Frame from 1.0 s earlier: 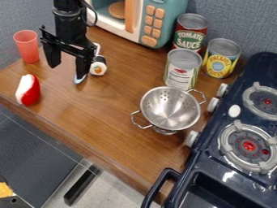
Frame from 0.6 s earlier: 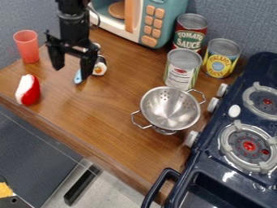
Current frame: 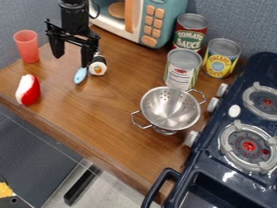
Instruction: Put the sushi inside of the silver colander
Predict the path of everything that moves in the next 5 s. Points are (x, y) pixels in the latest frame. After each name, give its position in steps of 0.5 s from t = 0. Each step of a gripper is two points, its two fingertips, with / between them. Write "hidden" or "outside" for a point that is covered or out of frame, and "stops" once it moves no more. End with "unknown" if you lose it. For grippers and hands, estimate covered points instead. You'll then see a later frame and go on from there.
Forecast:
sushi roll: (98, 66) (98, 65) (95, 64) (92, 66) (91, 67) (93, 62) (98, 31) (112, 38) (138, 59) (153, 74) (154, 81)
black robot gripper: (59, 56)/(85, 66) (72, 59)/(97, 68) (79, 53)/(103, 60) (78, 60)/(100, 68) (81, 64)/(97, 72) (86, 60)/(96, 68) (92, 31)/(102, 39) (106, 37)/(116, 46) (134, 59)/(139, 69) (149, 73)/(152, 84) (145, 70)/(154, 83)

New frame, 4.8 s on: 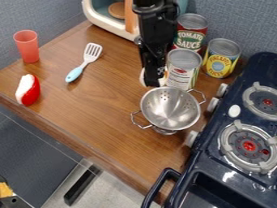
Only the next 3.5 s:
sushi roll: (154, 76) (155, 88) (162, 100) (169, 111) stops
black robot gripper: (149, 75)/(153, 86) (138, 64)/(153, 79) (125, 60)/(142, 75) (113, 56)/(131, 71) (99, 55)/(120, 70) (97, 55)/(119, 71) (94, 57)/(117, 71) (91, 58)/(115, 70)

